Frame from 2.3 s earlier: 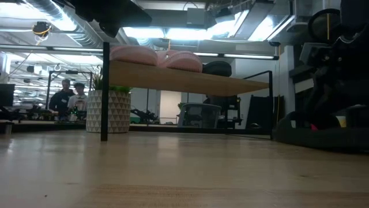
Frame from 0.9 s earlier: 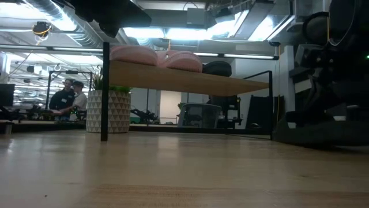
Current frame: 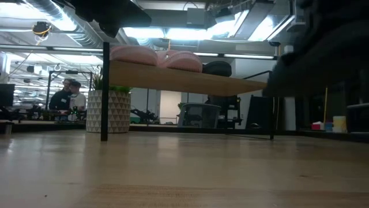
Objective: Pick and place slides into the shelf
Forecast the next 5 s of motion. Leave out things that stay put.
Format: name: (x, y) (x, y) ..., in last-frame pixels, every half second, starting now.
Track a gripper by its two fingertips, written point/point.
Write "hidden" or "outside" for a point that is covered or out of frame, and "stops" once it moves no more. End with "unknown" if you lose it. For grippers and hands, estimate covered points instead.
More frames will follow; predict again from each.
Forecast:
black slide sandal: (320, 64) (298, 32) (279, 27) (260, 27) (248, 32) (236, 43) (232, 53) (234, 59) (236, 62) (238, 66) (239, 69)
robot's right gripper: (297, 57)/(296, 56) (276, 16)/(276, 16) (261, 23)/(261, 22) (248, 19)/(248, 18) (233, 22)/(233, 21) (227, 30)/(227, 29) (221, 46)/(221, 46) (222, 52)/(222, 51) (223, 60)/(223, 60) (224, 62)/(223, 62) (225, 64)/(224, 63)

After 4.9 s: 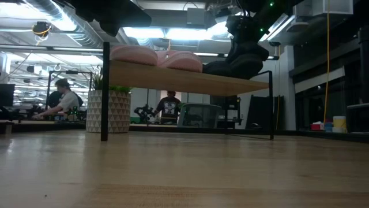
robot's left gripper: (150, 22)/(150, 22) (150, 22)/(150, 22) (151, 20)/(151, 20) outside outside outside (104, 8)/(104, 8) (101, 36)/(101, 36) (101, 47)/(101, 47) (100, 51)/(100, 51) (100, 51)/(100, 51)
robot's right gripper: (224, 63)/(224, 63) (225, 64)/(224, 62) (226, 61)/(225, 58) (225, 33)/(224, 33) (232, 6)/(232, 7) outside (295, 4)/(293, 6) (302, 37)/(300, 38) (301, 41)/(300, 41) (302, 48)/(299, 49) (297, 51)/(295, 52)

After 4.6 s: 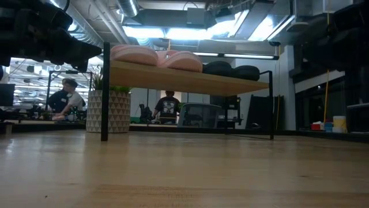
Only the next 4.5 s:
robot's right gripper: (303, 50)/(300, 51) (298, 52)/(295, 53) (298, 52)/(296, 53) (294, 50)/(293, 50) (290, 50)/(289, 50) stops

